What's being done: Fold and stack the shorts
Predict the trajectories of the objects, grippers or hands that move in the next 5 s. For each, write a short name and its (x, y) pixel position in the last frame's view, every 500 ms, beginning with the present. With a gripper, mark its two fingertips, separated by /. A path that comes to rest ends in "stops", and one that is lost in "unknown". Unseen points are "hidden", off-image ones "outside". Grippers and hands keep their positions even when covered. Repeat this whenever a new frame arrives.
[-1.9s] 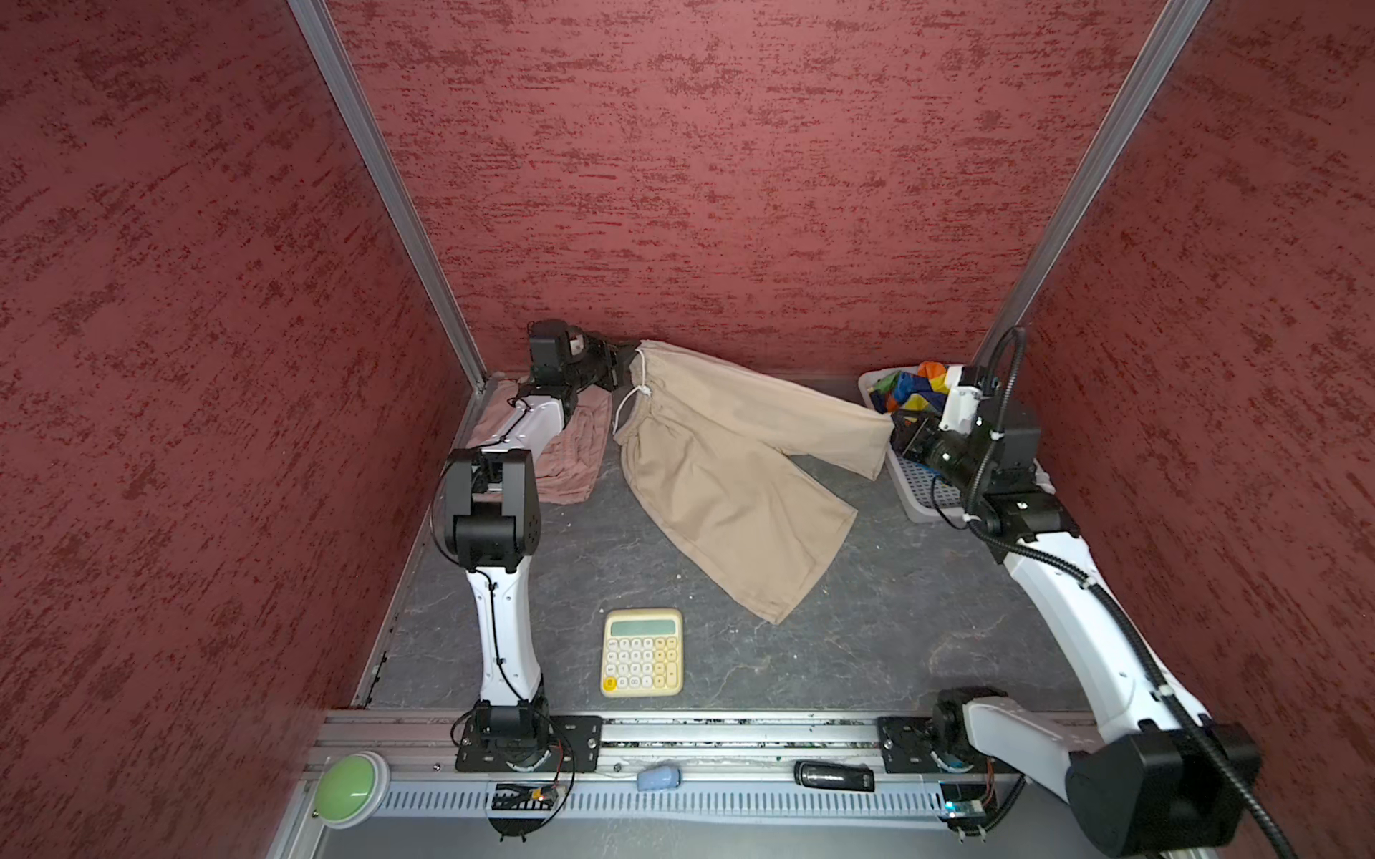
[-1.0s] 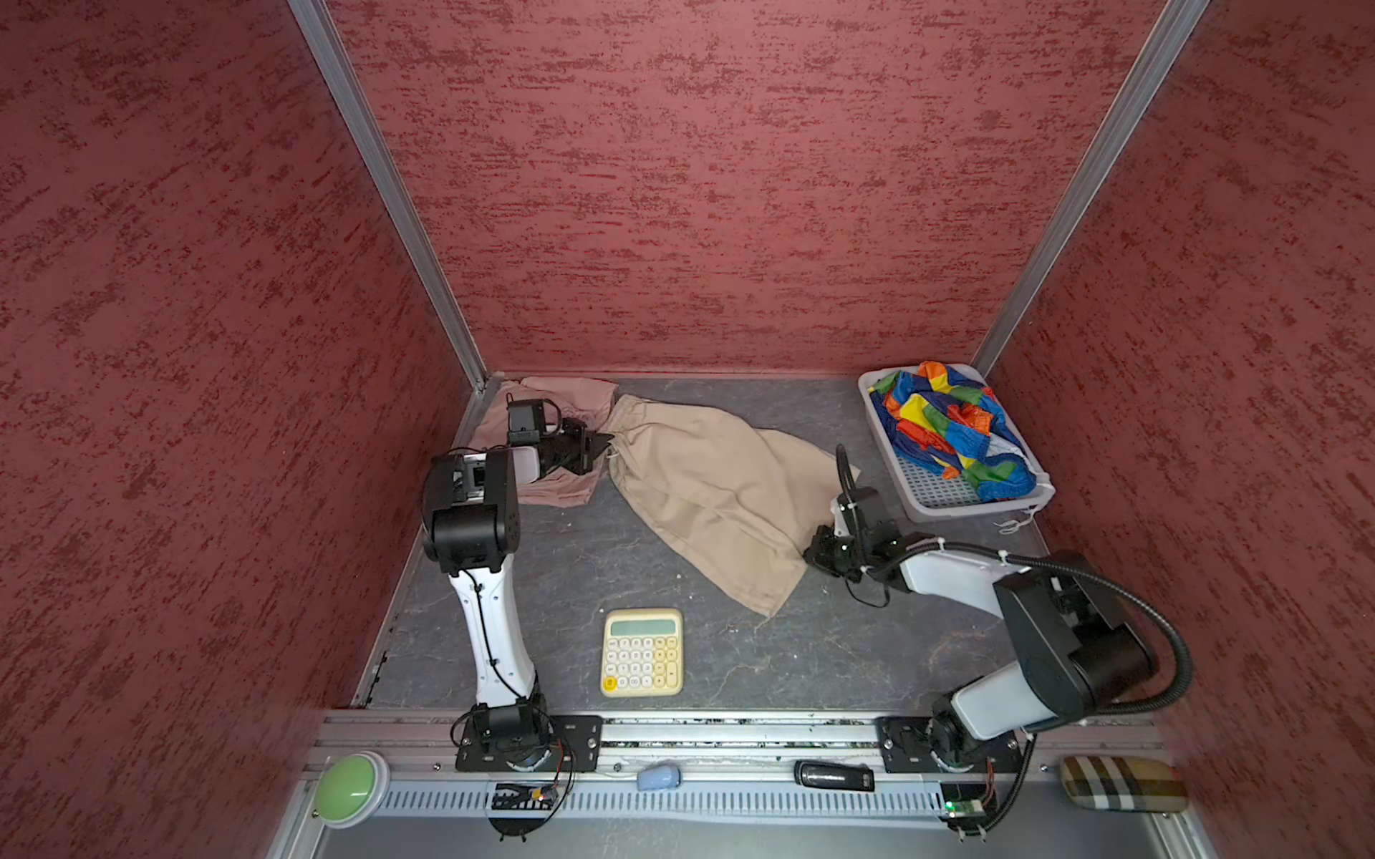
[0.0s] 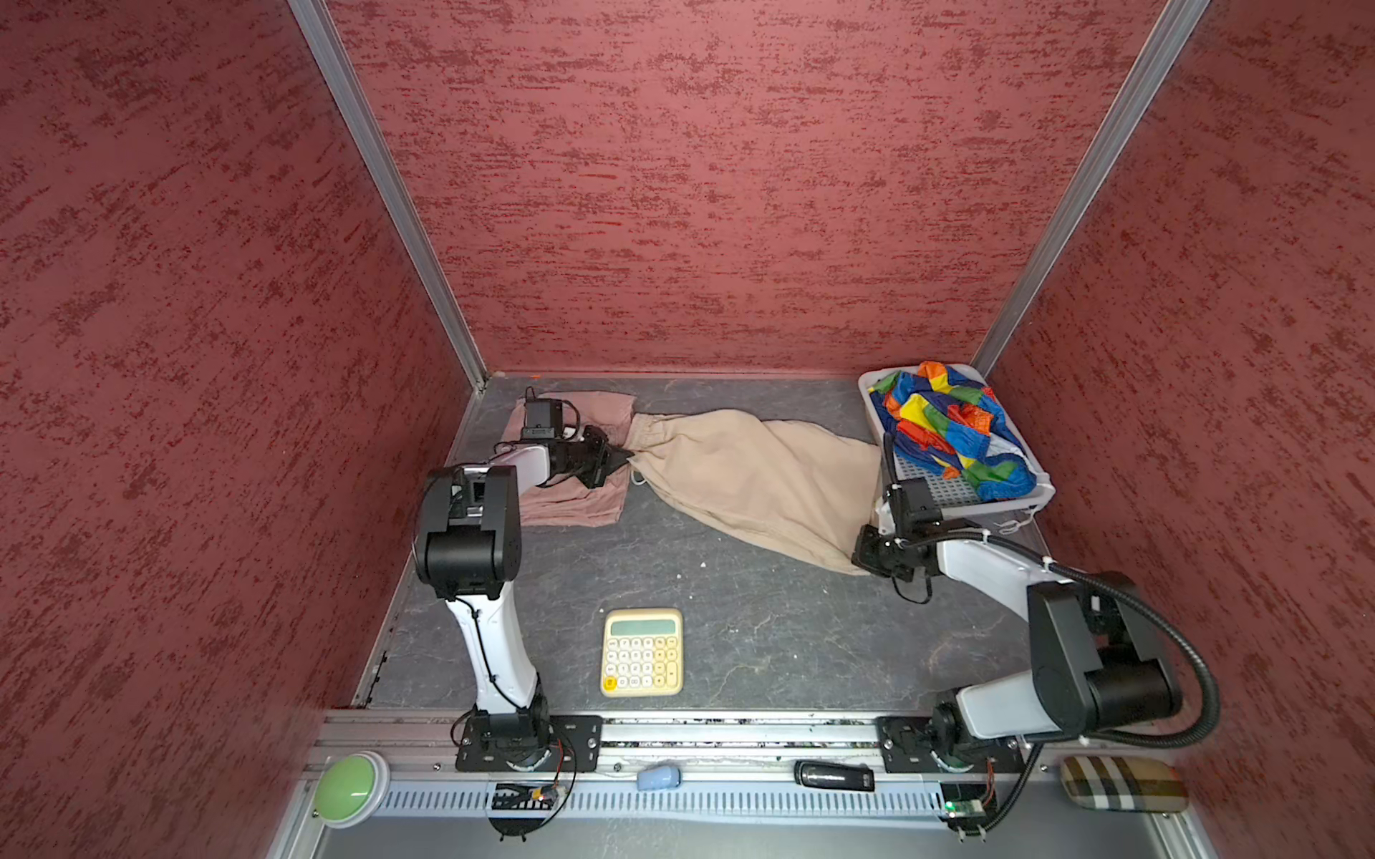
pink shorts: (565, 462) (565, 462) (563, 462) (561, 462) (560, 462) (559, 461) (559, 460) (544, 457) (537, 459) (534, 455) (529, 448)
robot's left gripper: (632, 456)/(633, 454) (627, 459)/(628, 456) (597, 441)/(629, 409) (701, 461)/(728, 428) (676, 477)/(702, 444) (556, 412)/(592, 381) (535, 495)/(567, 460) (498, 481)/(527, 445) (521, 453)/(550, 417) (542, 454)/(571, 421) (524, 433)/(551, 401)
robot's right gripper: (854, 558)/(855, 558) (858, 549)/(859, 549) (849, 488)/(894, 506) (799, 476)/(829, 501) (817, 489)/(848, 512) stops

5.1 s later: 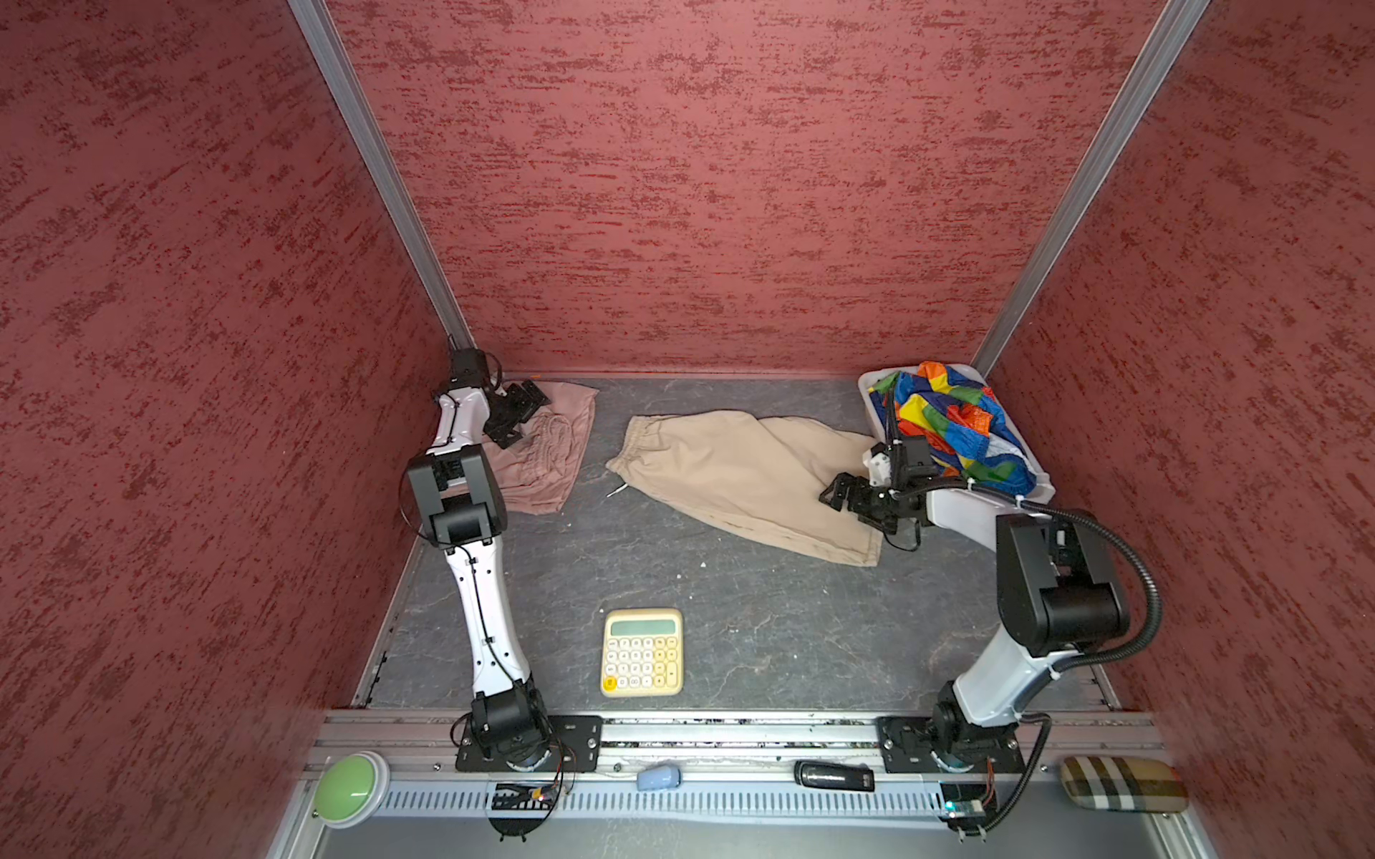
beige shorts: (761, 477) (761, 477) (761, 477) (761, 477) (757, 480) (745, 486) (719, 487) (699, 488) (700, 489) (711, 494) (718, 498)
robot's left gripper: (523, 433)/(551, 401) (586, 384)/(630, 376) (615, 440)/(654, 433) (619, 448)/(658, 444) (644, 457)/(664, 458) (620, 474)/(624, 475) (591, 470)/(594, 470) (581, 451)/(585, 452) (633, 431)/(637, 433) (690, 466)/(694, 467) (714, 469)/(735, 468)
robot's right gripper: (822, 498)/(859, 516) (828, 486)/(867, 503) (828, 500)/(868, 517) (827, 499)/(866, 516) (826, 500)/(865, 517) (823, 506)/(862, 524) (807, 495)/(844, 510) (775, 494)/(790, 499) (757, 494)/(769, 497) stops

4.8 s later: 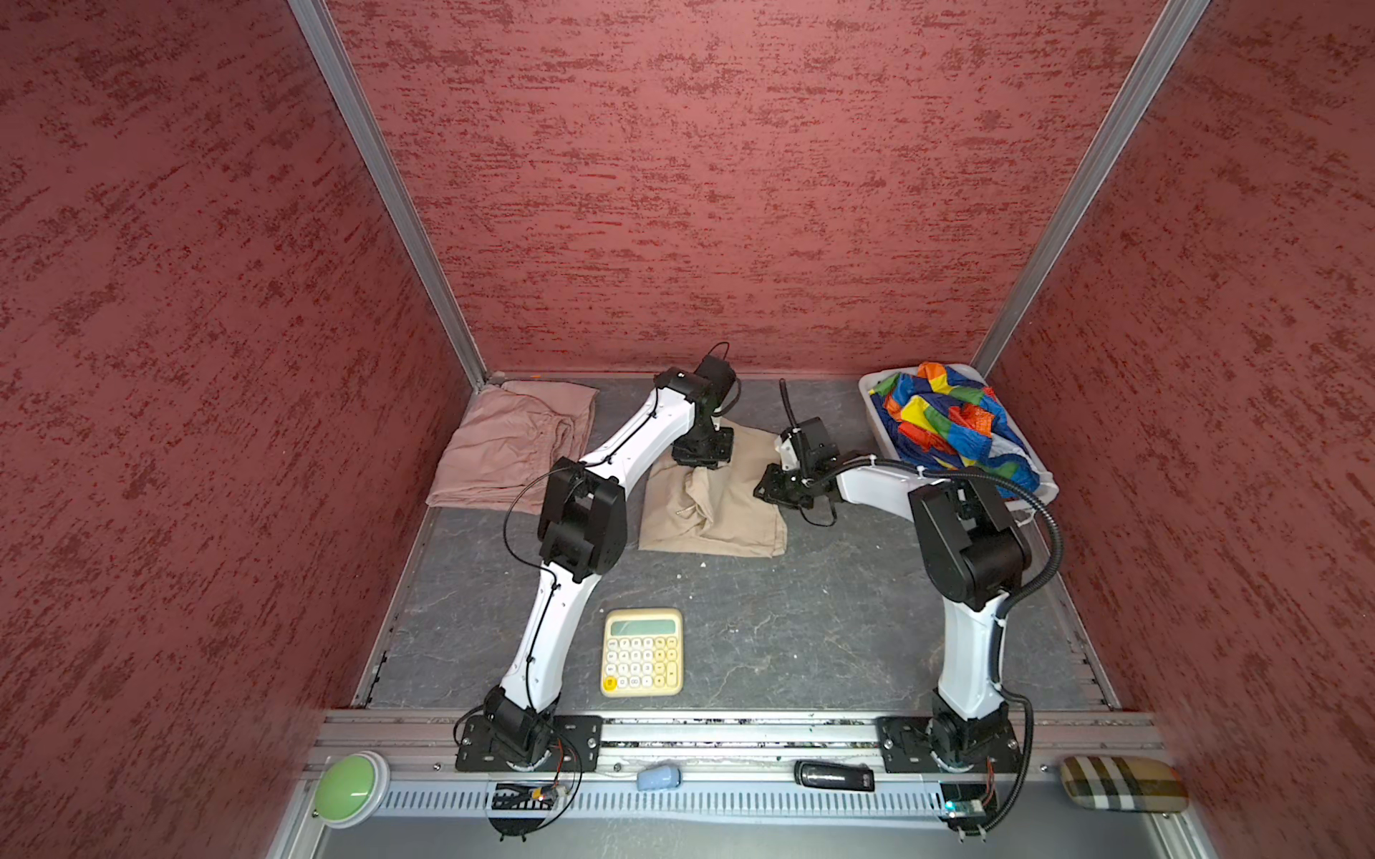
beige shorts: (715, 496) (722, 500) (724, 502) (722, 503) (722, 503) (723, 503) (733, 506) (751, 511) stops
robot's left gripper: (711, 468)/(715, 468) (690, 437)/(734, 424) (706, 432)/(734, 404) (613, 435)/(633, 397) (649, 498)/(682, 470) (673, 472)/(683, 466) (723, 473)/(726, 472) (772, 494)/(786, 488) (680, 402)/(714, 377) (680, 488)/(703, 453) (675, 479)/(695, 444)
robot's right gripper: (754, 494)/(766, 497) (747, 488)/(786, 497) (760, 480)/(803, 489) (713, 472)/(758, 472) (744, 490)/(789, 494) (754, 488)/(798, 494) (774, 488)/(816, 500) (785, 503)/(824, 519) (787, 446)/(832, 457) (740, 480)/(788, 476) (768, 486)/(774, 485)

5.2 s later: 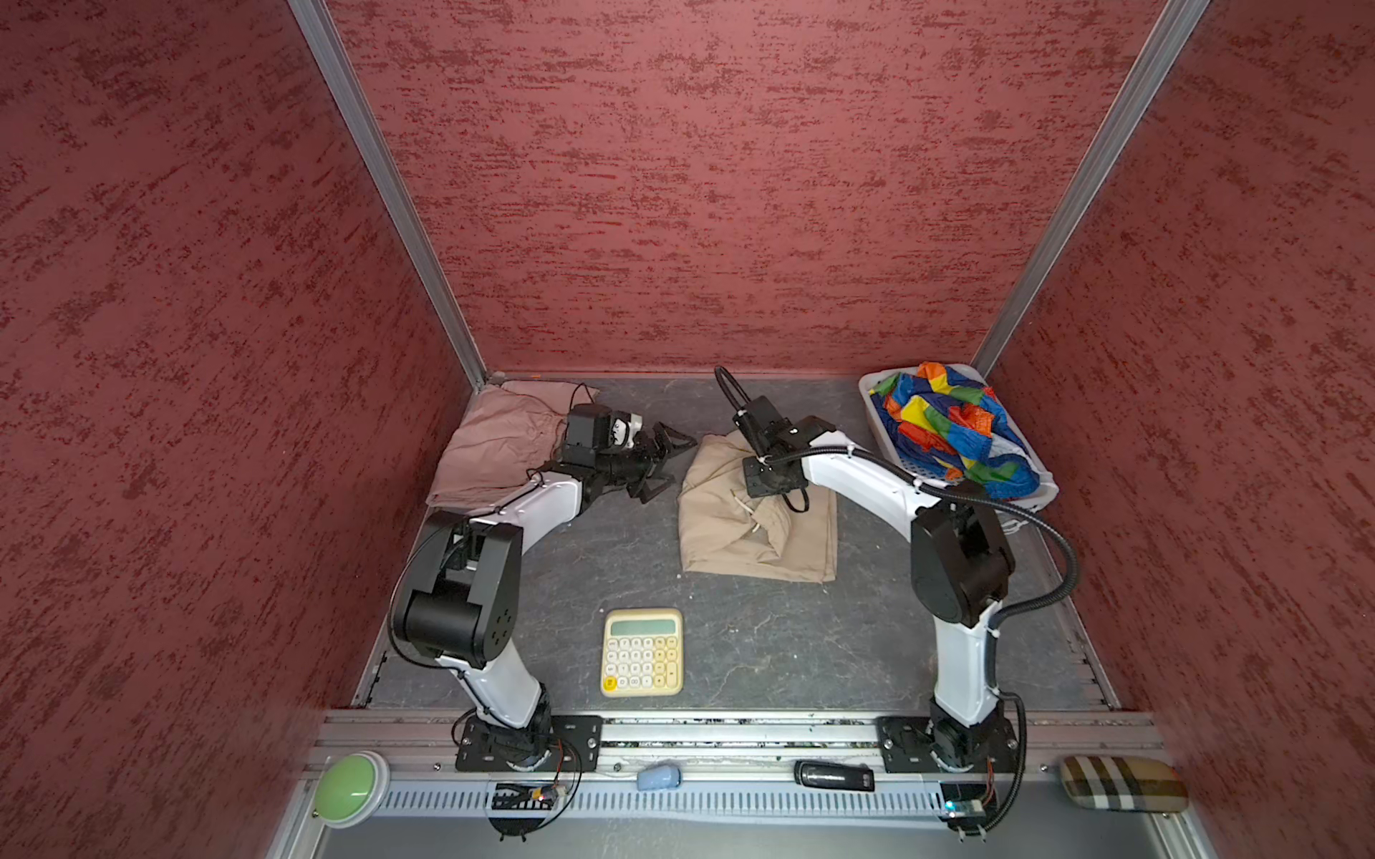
beige shorts: (758, 511) (775, 511) (786, 511) (782, 509) (785, 502) (788, 498) (789, 496) (791, 492) (795, 493) (799, 494) (727, 477)
robot's left gripper: (676, 478)/(696, 443) (716, 476)/(739, 443) (753, 515)/(776, 482) (741, 537)/(762, 504) (731, 528)/(751, 493) (739, 447)/(761, 418) (725, 462)/(745, 430) (717, 459)/(740, 429) (719, 486)/(753, 465) (731, 501)/(753, 492) (685, 457)/(687, 456)
robot's right gripper: (768, 481)/(770, 481) (818, 496)/(821, 497) (806, 494)/(853, 502) (803, 527)/(820, 529) (810, 490)/(813, 491) (803, 485)/(807, 485) (818, 479)/(821, 479) (819, 498)/(866, 505) (822, 478)/(869, 487) (832, 482)/(877, 494) (812, 477)/(856, 488)

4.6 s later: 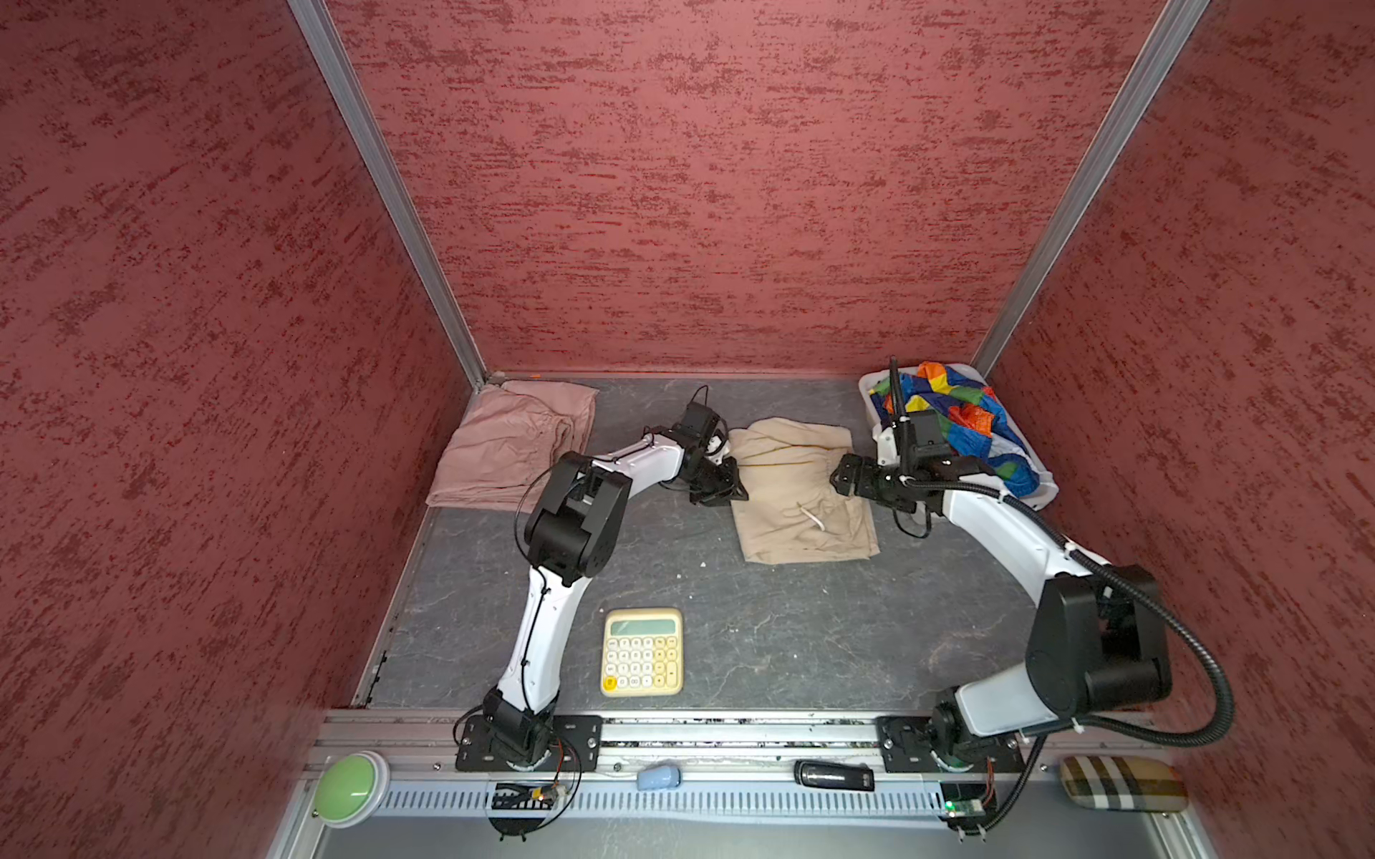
beige shorts: (799, 494) (709, 472) (618, 450) (562, 435) (547, 433) (536, 439) (526, 442) stops
rainbow striped shorts: (950, 425) (950, 425) (950, 425) (950, 425) (950, 425) (950, 425) (950, 425) (931, 429) (838, 447) (745, 466) (690, 482)
robot's left gripper: (738, 502)/(748, 498) (657, 438)/(659, 438) (578, 413)/(580, 413) (532, 386)/(534, 387) (495, 393)/(497, 394) (450, 372)/(506, 376) (700, 370)/(748, 387) (734, 403)/(780, 422) (695, 360)/(745, 372) (614, 356)/(666, 353) (620, 428)/(663, 415)
robot's right gripper: (832, 479)/(877, 492) (796, 475)/(839, 484) (745, 461)/(786, 465) (734, 452)/(774, 457) (727, 444)/(767, 449) (854, 386)/(895, 408) (943, 429)/(981, 461) (959, 430)/(960, 431) (895, 321)/(896, 322) (836, 292)/(847, 296) (786, 462)/(828, 475)

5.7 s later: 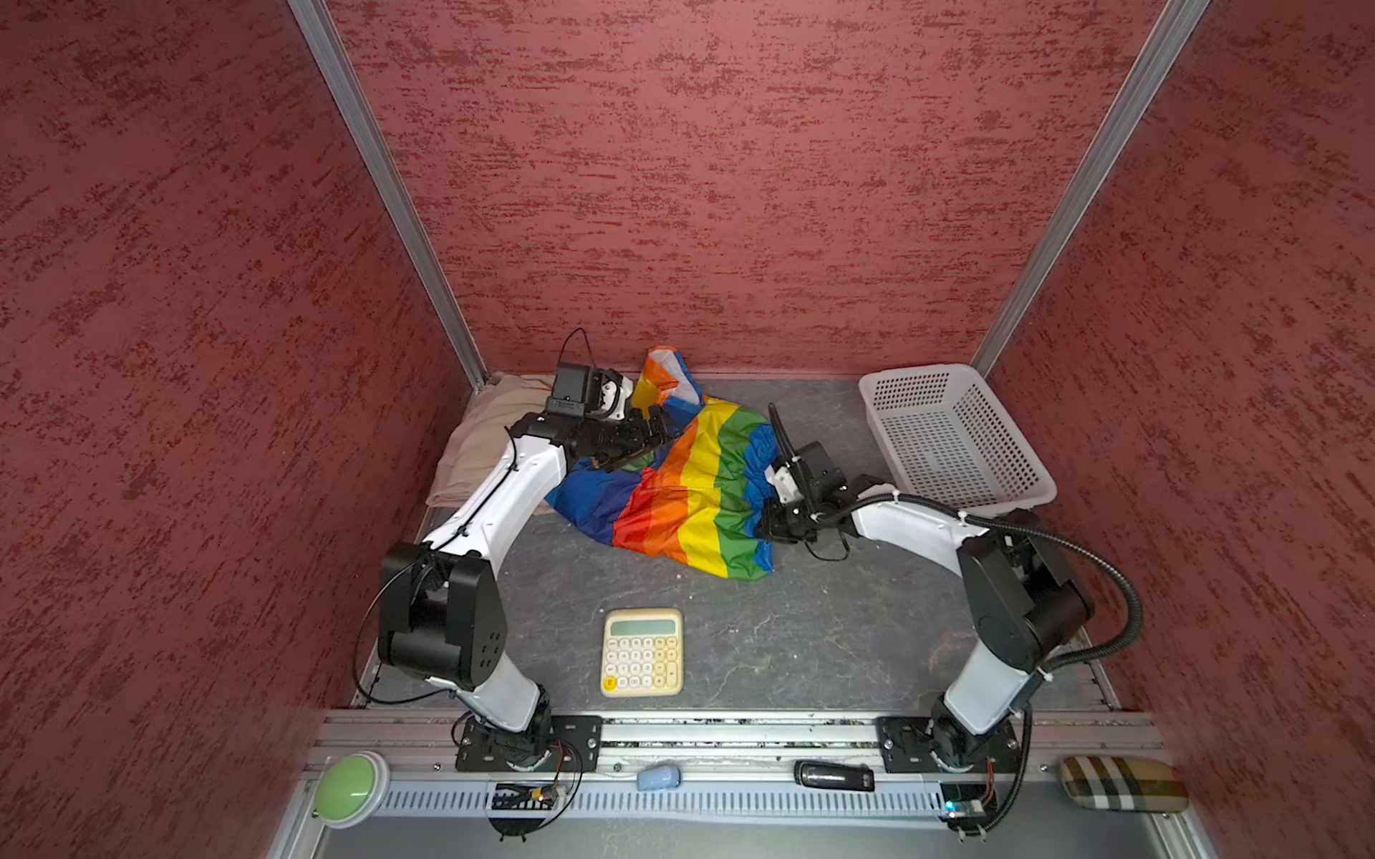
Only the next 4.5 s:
rainbow striped shorts: (681, 483) (687, 407) (710, 406) (724, 393) (748, 402) (797, 423) (726, 506) (698, 539) (698, 539) (721, 513)
robot's left gripper: (642, 451)/(680, 431) (676, 450)/(715, 438) (705, 492)/(756, 494) (653, 446)/(693, 443) (630, 409)/(632, 409) (638, 422)/(639, 422) (625, 412)/(626, 411) (614, 443)/(659, 425) (658, 490)/(702, 475) (664, 493)/(704, 474)
robot's right gripper: (754, 532)/(756, 532) (735, 341)/(737, 341) (742, 314)/(743, 315) (770, 279)/(771, 280) (794, 294)/(795, 294) (798, 292)/(799, 292) (728, 295)/(729, 295) (764, 360)/(800, 385) (756, 492)/(795, 511) (760, 476)/(794, 496)

